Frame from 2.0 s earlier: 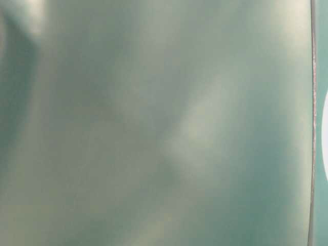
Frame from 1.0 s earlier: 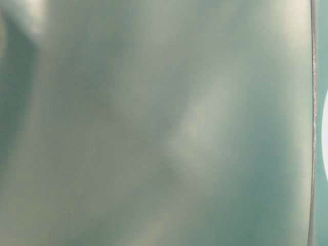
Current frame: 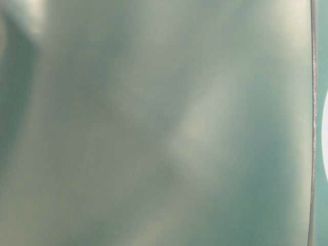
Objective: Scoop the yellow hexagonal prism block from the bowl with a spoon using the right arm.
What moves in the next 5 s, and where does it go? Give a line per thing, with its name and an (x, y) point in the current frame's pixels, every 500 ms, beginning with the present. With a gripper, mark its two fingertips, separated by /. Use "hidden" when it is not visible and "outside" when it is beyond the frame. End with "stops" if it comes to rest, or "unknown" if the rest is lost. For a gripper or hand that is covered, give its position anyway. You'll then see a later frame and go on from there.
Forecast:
red plastic spoon: hidden hidden (311, 28) (288, 50) (310, 66) (317, 65) (323, 65) (325, 82) (326, 100) (325, 112) (320, 120)
robot's right gripper: outside outside outside/(280, 2) (256, 32)/(258, 41) (299, 65)/(297, 68) (316, 72)/(311, 72) outside/(322, 64) outside outside/(327, 106) (327, 127)/(319, 121) (318, 138)/(310, 130)

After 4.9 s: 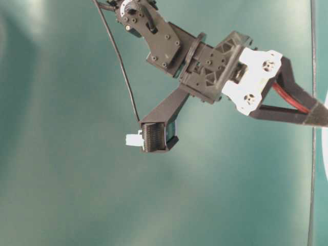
red plastic spoon: (324, 119) (303, 123) (303, 102) (312, 80) (321, 75) hidden hidden hidden hidden hidden (321, 116)
robot's right gripper: (322, 135)/(313, 128) (289, 127)/(285, 121) (294, 98)/(291, 89) (305, 77)/(300, 70) outside/(321, 68) outside outside outside/(326, 132) outside/(323, 136) (326, 141)/(321, 130) (305, 122)/(303, 113)

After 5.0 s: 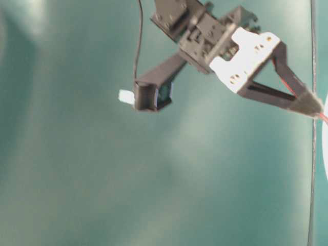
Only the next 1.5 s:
red plastic spoon: (321, 116) (285, 117) (250, 118) (229, 119)
robot's right gripper: (304, 122)/(302, 113) (261, 102)/(264, 96) (216, 98)/(222, 97) (207, 101)/(213, 100)

